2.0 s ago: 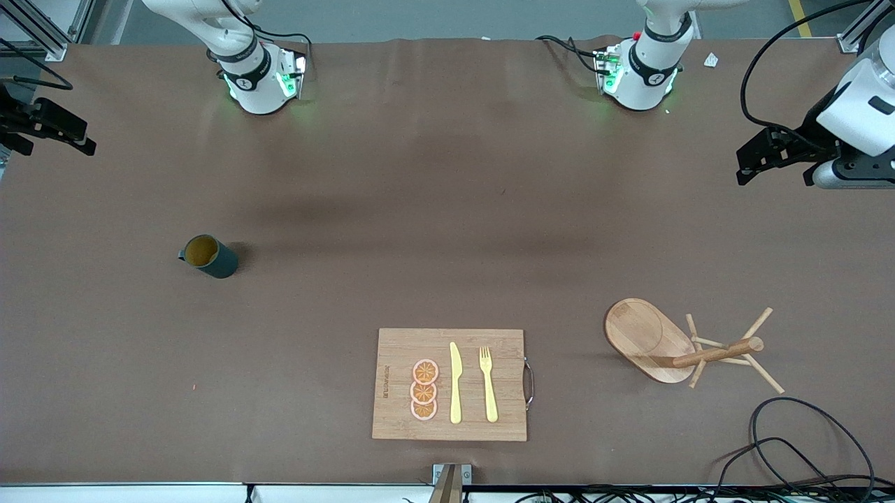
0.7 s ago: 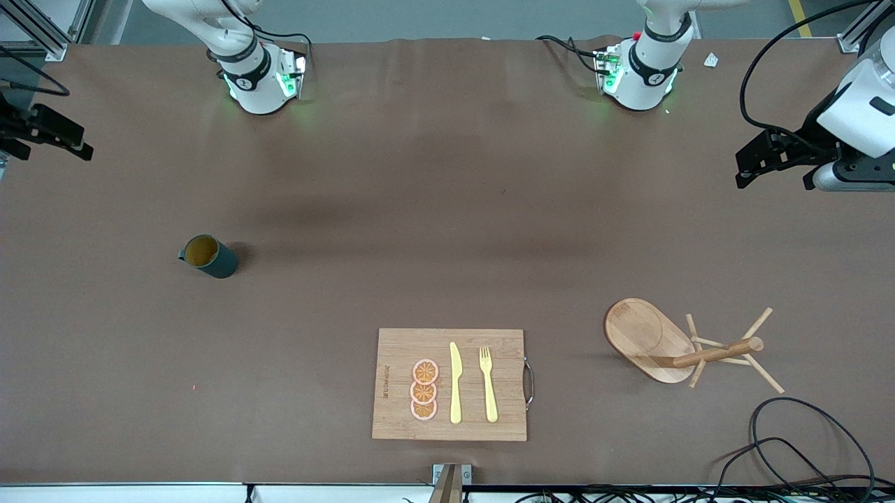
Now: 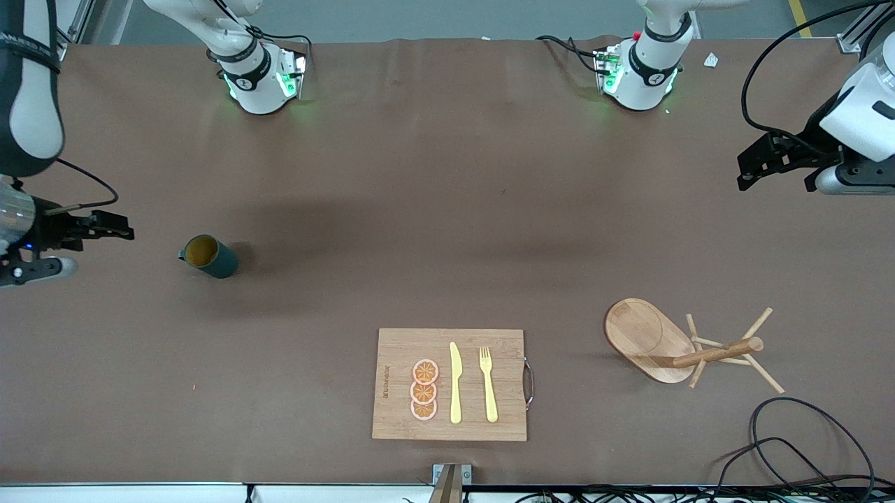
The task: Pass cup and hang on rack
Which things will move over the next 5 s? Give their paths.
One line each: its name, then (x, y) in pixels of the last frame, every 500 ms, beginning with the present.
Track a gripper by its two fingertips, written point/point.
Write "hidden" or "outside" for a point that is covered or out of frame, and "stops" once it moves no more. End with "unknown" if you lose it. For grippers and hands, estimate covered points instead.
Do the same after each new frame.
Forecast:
dark teal cup: (210, 256) (210, 256) (210, 256) (210, 256) (212, 256) (218, 258) (265, 256) (336, 252) (399, 249) (435, 237) (455, 231)
robot's left gripper: (742, 186)/(804, 187) (740, 186)/(802, 187) (740, 186)/(802, 187) (740, 186)/(802, 187) (741, 186)/(803, 187) (741, 186)/(803, 187) (741, 186)/(803, 187) (742, 187)/(804, 187) (745, 190)/(806, 190) (747, 196)/(807, 195) (737, 208)/(795, 208)
robot's right gripper: (81, 244)/(129, 234) (130, 268)/(169, 248) (163, 270)/(197, 248) (180, 275)/(208, 256) (196, 268)/(199, 265) (200, 266)/(201, 265) (241, 260)/(243, 260) (317, 252)/(319, 252) (384, 246)/(386, 247) (418, 237)/(420, 238) (440, 228)/(442, 228)

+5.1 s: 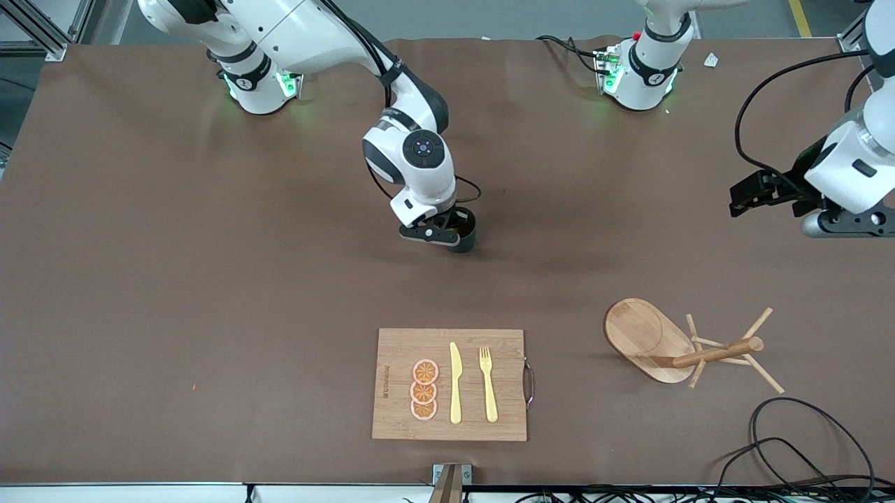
robot's left gripper: (735, 212)/(792, 211) (714, 233)/(770, 232) (650, 231)/(704, 224) (572, 234)/(621, 221) (485, 227)/(528, 209) (433, 211)/(468, 190) (418, 205)/(450, 188) (424, 215)/(452, 198) (436, 220)/(461, 203) (437, 225)/(459, 211) (443, 226)/(457, 217)
robot's right gripper: (442, 228)/(444, 228) (435, 229)/(454, 232) (413, 226)/(452, 232) (317, 255)/(361, 256) (201, 262)/(248, 257) (126, 248)/(175, 244) (92, 224)/(143, 223) (79, 220)/(133, 220) (65, 220)/(120, 220) (53, 205)/(111, 205) (63, 201)/(120, 200)

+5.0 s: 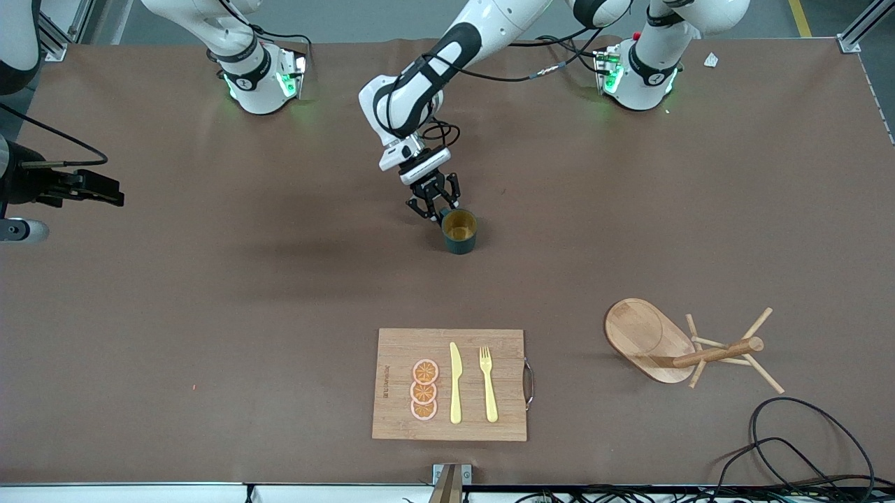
dark teal cup: (459, 231) (456, 233) (457, 232) (485, 231) (535, 238) (589, 249) (628, 273) (661, 301) (664, 321) (671, 331) (677, 335)
robot's left gripper: (442, 226)/(458, 216) (446, 224)/(453, 220) (438, 224)/(445, 219) (458, 217)/(465, 211) (514, 226)/(521, 218) (572, 236)/(575, 226) (613, 253)/(615, 242) (670, 295)/(668, 283) (676, 320)/(673, 307) (682, 330)/(679, 318) (688, 334)/(685, 323)
robot's right gripper: (63, 201)/(120, 200) (48, 178)/(106, 177) (40, 155)/(99, 154) (35, 154)/(96, 153) (34, 155)/(95, 154) (35, 155)/(96, 154) (34, 155)/(95, 155) (37, 156)/(98, 154) (45, 155)/(103, 153) stops

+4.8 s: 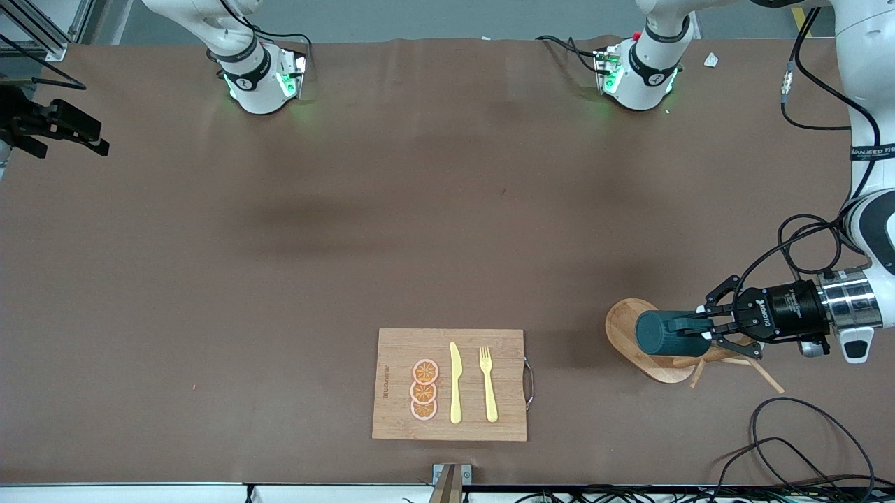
dark teal cup: (674, 334) (682, 336) (690, 339) stops
robot's left gripper: (686, 333)/(684, 322) (699, 337)/(696, 325) (707, 340)/(703, 329) (712, 342)/(708, 331) (714, 350)/(706, 325) (730, 359)/(714, 308) (669, 324)/(675, 278) (629, 307)/(657, 273) (656, 281)/(700, 259) (722, 216)/(780, 204) (769, 158)/(833, 153)

